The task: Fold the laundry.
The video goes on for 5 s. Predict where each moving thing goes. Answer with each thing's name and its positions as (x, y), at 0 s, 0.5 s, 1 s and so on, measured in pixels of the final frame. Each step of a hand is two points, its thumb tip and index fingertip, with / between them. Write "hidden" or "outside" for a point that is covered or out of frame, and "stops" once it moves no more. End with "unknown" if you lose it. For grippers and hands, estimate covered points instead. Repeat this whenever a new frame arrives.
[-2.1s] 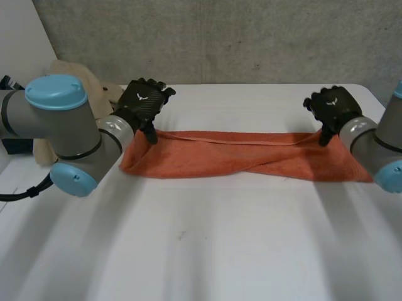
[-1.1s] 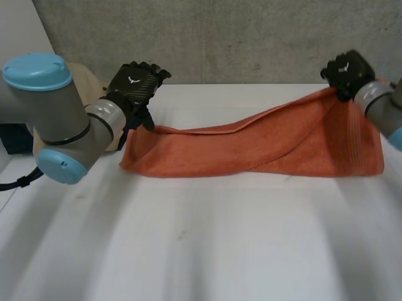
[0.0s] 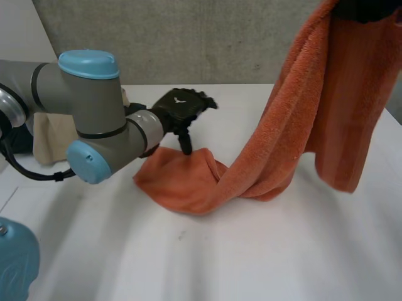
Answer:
orange towel: (283, 119) (265, 111) (235, 115) (223, 166) (224, 167) (226, 137) (228, 107) (240, 75) (223, 139) (226, 181) (235, 178)
left robot hand: (188, 152)/(216, 107) (192, 153)/(210, 122) (154, 107)/(161, 90) (137, 190)/(150, 164) (150, 189)/(161, 169) (138, 124)/(149, 105) (126, 58)/(136, 41) (117, 83)/(128, 66) (112, 162)/(121, 144) (89, 229)/(112, 210) (108, 168)/(127, 152)
right robot hand: (358, 19)/(335, 12) (344, 32)/(328, 24) (330, 82)/(319, 63) (316, 179)/(307, 164) (322, 177)/(312, 161) (346, 120)/(337, 104) (371, 63)/(362, 46) (357, 74)/(348, 58) (335, 164)/(327, 151) (371, 211)/(353, 198) (378, 168)/(358, 153)

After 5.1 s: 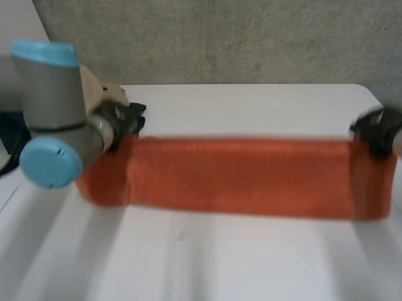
orange towel: (237, 176) (251, 11) (242, 164) (244, 187) (240, 166) (237, 171) (229, 167) (229, 169) (229, 170) (226, 167) (213, 154)
left robot hand: (114, 150)/(132, 134) (91, 16)/(97, 2) (130, 208)/(144, 191) (124, 196)/(141, 178) (136, 145)/(149, 126) (134, 145)/(154, 111) (136, 130)/(152, 107) (130, 151)/(154, 115) (128, 154)/(149, 119) (123, 145)/(139, 126) (102, 122)/(130, 92)
right robot hand: (378, 155)/(358, 139) outside (380, 193)/(365, 183) (385, 184)/(366, 166) (354, 155)/(344, 133) (342, 174)/(327, 129) (333, 181)/(316, 136) (332, 185)/(314, 140) (330, 186)/(312, 140) (328, 161)/(310, 115) (302, 151)/(291, 120)

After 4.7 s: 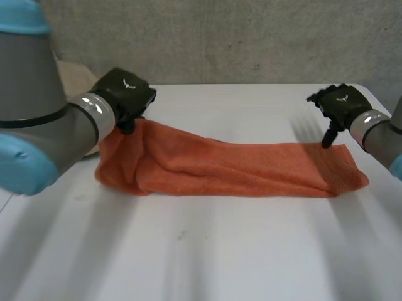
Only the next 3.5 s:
orange towel: (224, 165) (205, 147) (228, 159) (234, 122) (227, 85) (238, 138) (242, 174) (248, 196)
left robot hand: (128, 132)/(143, 117) (85, 115)/(121, 75) (114, 115)/(136, 93) (121, 84)/(131, 71) (108, 79)/(117, 63) (111, 153)/(123, 138) (100, 214)/(119, 195) (97, 243)/(122, 224)
right robot hand: (325, 145)/(308, 100) (286, 154)/(279, 133) (326, 148)/(311, 130) (357, 107)/(341, 90) (354, 98)/(347, 76) (352, 172)/(347, 154) (385, 210)/(371, 199) (398, 236)/(382, 221)

